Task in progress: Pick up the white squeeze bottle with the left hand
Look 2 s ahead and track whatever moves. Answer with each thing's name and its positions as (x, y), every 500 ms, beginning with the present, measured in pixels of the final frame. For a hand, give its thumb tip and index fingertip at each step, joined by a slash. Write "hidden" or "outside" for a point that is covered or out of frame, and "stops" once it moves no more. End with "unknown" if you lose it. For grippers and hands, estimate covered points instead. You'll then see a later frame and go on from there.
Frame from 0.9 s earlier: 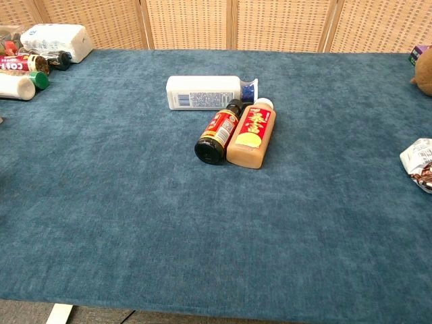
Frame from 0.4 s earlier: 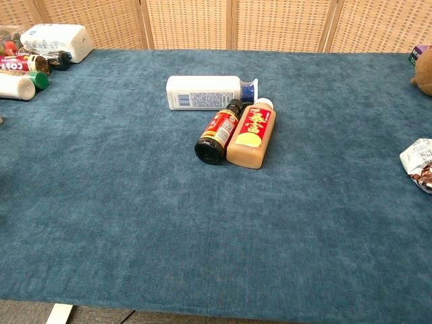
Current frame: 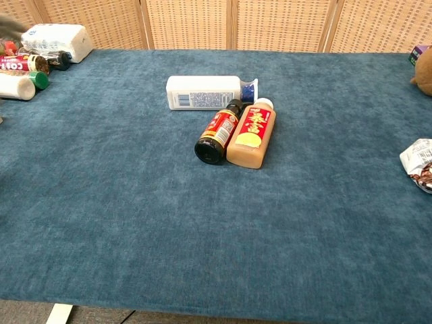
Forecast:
white squeeze bottle: (211, 92) (211, 92) (211, 92) (211, 99) (202, 66)
left robot hand: (1, 101)/(23, 36) (116, 101)/(130, 54) (175, 105)/(183, 65) (207, 111)/(202, 82) (199, 80)/(191, 50)

